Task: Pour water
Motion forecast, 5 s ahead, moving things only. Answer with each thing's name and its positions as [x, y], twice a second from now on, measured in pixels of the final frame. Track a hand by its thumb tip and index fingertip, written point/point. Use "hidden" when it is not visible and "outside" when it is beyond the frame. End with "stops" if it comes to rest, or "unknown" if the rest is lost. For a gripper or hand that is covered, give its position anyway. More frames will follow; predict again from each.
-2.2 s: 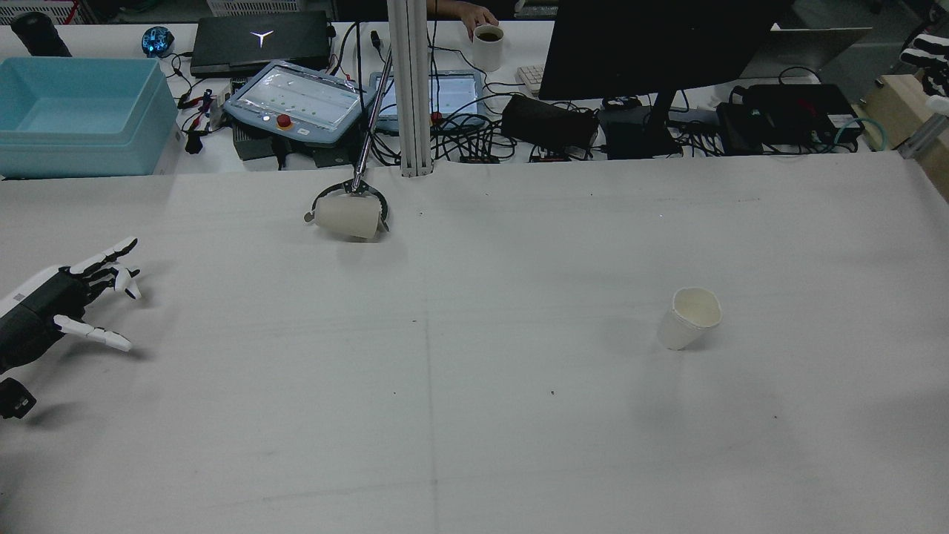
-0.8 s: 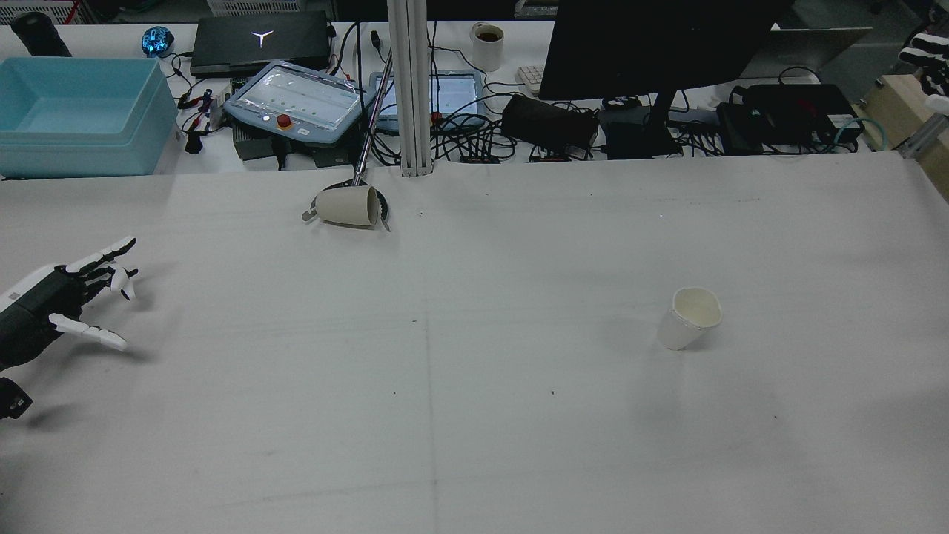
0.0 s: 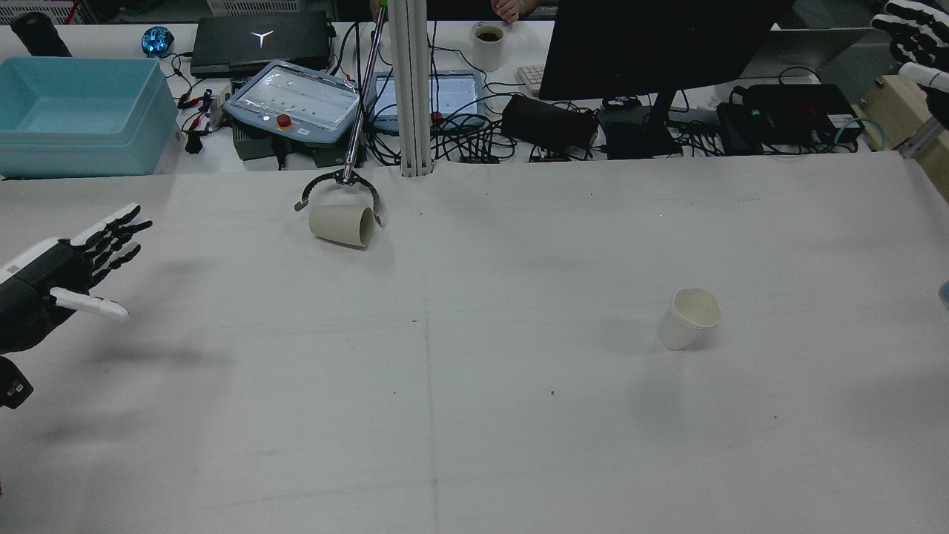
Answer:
beige paper cup: [341, 224] [336, 235] [303, 235] [257, 251] [200, 276] [144, 300] [125, 309] stops
metal reacher grabber tool: [357, 136] [358, 136] [334, 127] [299, 121] [253, 116] [208, 111] [232, 117] [292, 128] [352, 139] [374, 142] [374, 142]
left robot hand: [126, 314]/[139, 206] [118, 296]/[107, 173] [94, 287]/[62, 150] [84, 301]/[53, 158] [82, 311]/[54, 170] [79, 321]/[55, 181] [82, 332]/[58, 195] [86, 344]/[63, 209] [90, 355]/[68, 223] [114, 360]/[93, 233] [130, 360]/[111, 237]
right robot hand: [902, 70]/[885, 6] [913, 65]/[902, 1] [934, 47]/[923, 0] outside outside outside outside outside [854, 126]/[848, 36] stops
human hand: [517, 13]/[509, 21] [516, 15]/[507, 22] [516, 15]/[507, 24] [516, 15]/[507, 25] [516, 16]/[508, 26] [516, 16]/[508, 28] [506, 21]/[506, 27] [492, 28]/[501, 25] [477, 35]/[497, 23] stops

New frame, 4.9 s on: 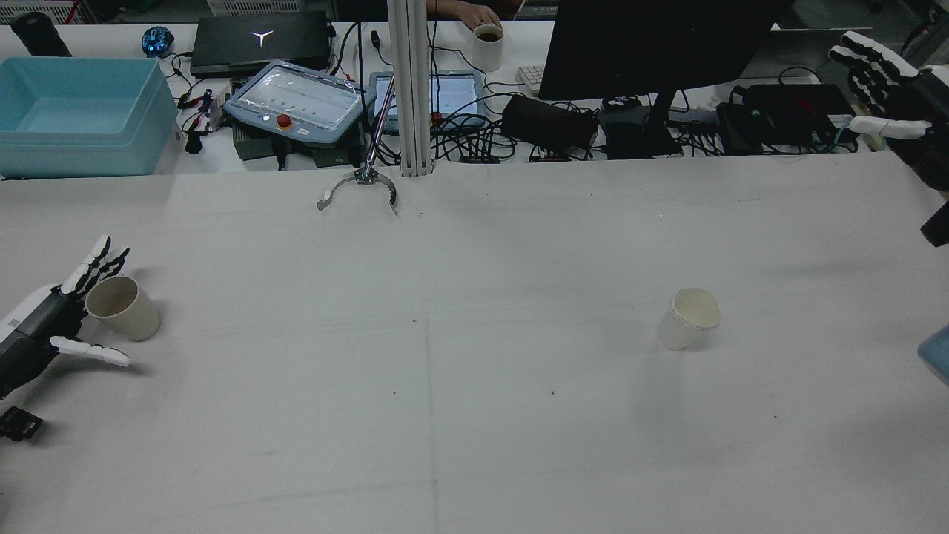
beige paper cup: [125, 309] [126, 307] [126, 307] [125, 308] [124, 310] [121, 314] [95, 313] [53, 315] [22, 309] [0, 310] hidden
left robot hand: [128, 362]/[108, 237] [137, 356]/[119, 234] [142, 355]/[125, 232] [144, 356]/[129, 234] [146, 356]/[136, 238] [148, 351]/[141, 237] [128, 331]/[114, 234] [88, 329]/[66, 236] [54, 319]/[29, 225] [15, 317]/[0, 223] outside
right robot hand: [851, 123]/[844, 34] [851, 123]/[845, 34] [852, 123]/[846, 34] [853, 123]/[847, 34] [854, 123]/[848, 34] [852, 125]/[846, 36] [851, 125]/[845, 37] [845, 125]/[844, 37] [821, 129]/[841, 38] [745, 205]/[758, 98] [740, 254]/[751, 150]
human hand: [474, 31]/[500, 25] [474, 31]/[500, 25] [474, 31]/[500, 25] [474, 31]/[500, 25] [474, 31]/[499, 25] [472, 29]/[494, 23] [454, 15]/[470, 6] outside outside outside outside

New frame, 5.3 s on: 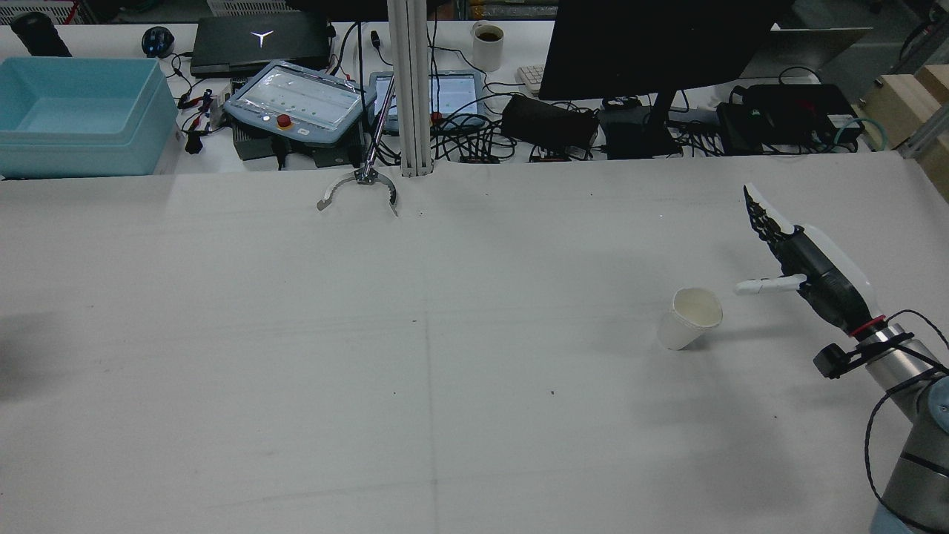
white paper cup: [690, 317] [690, 317] [690, 317] [690, 317] [690, 317] [689, 318] [692, 322] [701, 304] [708, 259] [705, 212] [702, 166]
right robot hand: [737, 288]/[746, 185] [731, 322]/[738, 224] [704, 348]/[714, 250] [687, 355]/[698, 259] [675, 354]/[687, 260] [670, 348]/[683, 259] [668, 342]/[681, 259] [670, 317]/[682, 235] [675, 272]/[683, 187] [668, 225]/[681, 137] [660, 178]/[678, 86]

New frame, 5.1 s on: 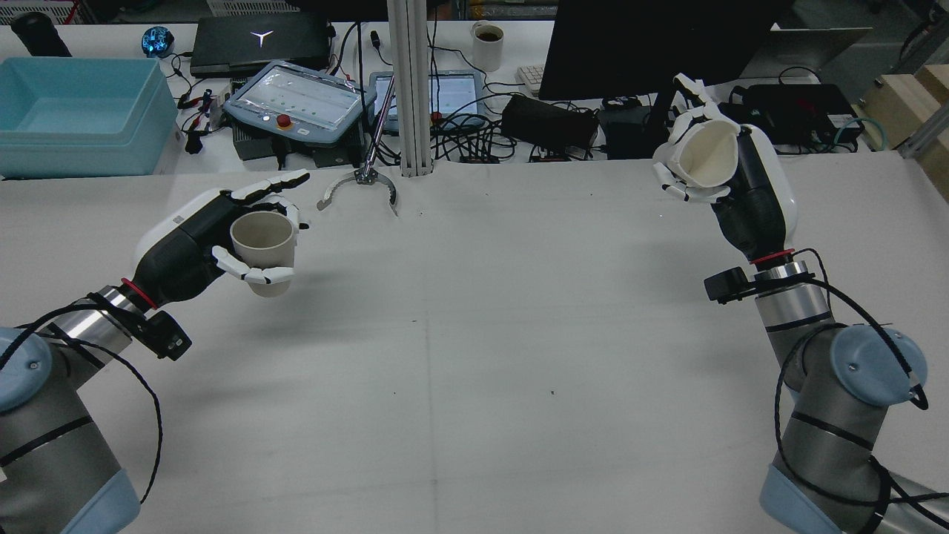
beige paper cup: [264, 251] [365, 270] [461, 300] [513, 315] [510, 304] [498, 285] [483, 275] [428, 265] [204, 240] [10, 249] hidden
white paper cup: [701, 156] [695, 139] [647, 144] [588, 161] [552, 183] [582, 183] [606, 173] [627, 162] [672, 131] [727, 125] [751, 125]
left robot hand: [291, 273]/[308, 175] [390, 297]/[412, 195] [485, 331]/[513, 225] [536, 347]/[568, 240] [533, 336]/[564, 230] [521, 318]/[548, 212] [505, 306]/[538, 200] [446, 293]/[481, 191] [227, 261]/[251, 167] [19, 264]/[19, 169] outside
right robot hand: [658, 168]/[678, 76] [651, 150]/[673, 56] [609, 157]/[632, 54] [566, 187]/[572, 56] [551, 225]/[527, 55] [586, 224]/[551, 49] [607, 214]/[577, 50] [626, 204]/[602, 45] [644, 172]/[655, 14] [677, 148]/[714, 37] [700, 147]/[739, 41]

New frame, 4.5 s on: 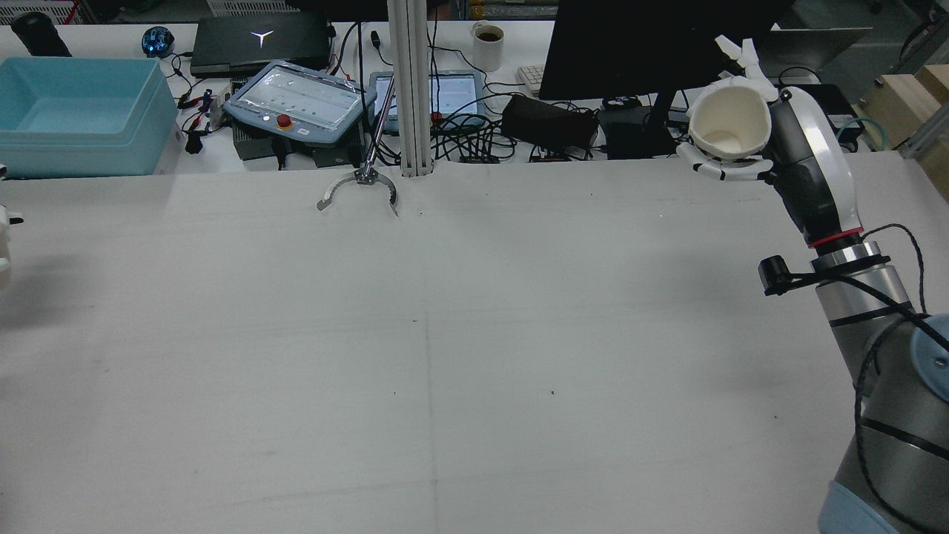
white paper cup: [730, 125] [752, 125] [771, 124] [774, 122] [775, 127] [773, 135] [770, 137] [768, 138] [767, 138] [757, 173] [745, 213]
right robot hand: [679, 147]/[718, 39] [702, 147]/[740, 41] [721, 146]/[760, 42] [723, 144]/[763, 40] [726, 145]/[766, 41] [727, 149]/[767, 44] [724, 150]/[763, 46] [722, 151]/[759, 47] [722, 151]/[758, 47] [717, 188]/[738, 108] [711, 230]/[715, 177]

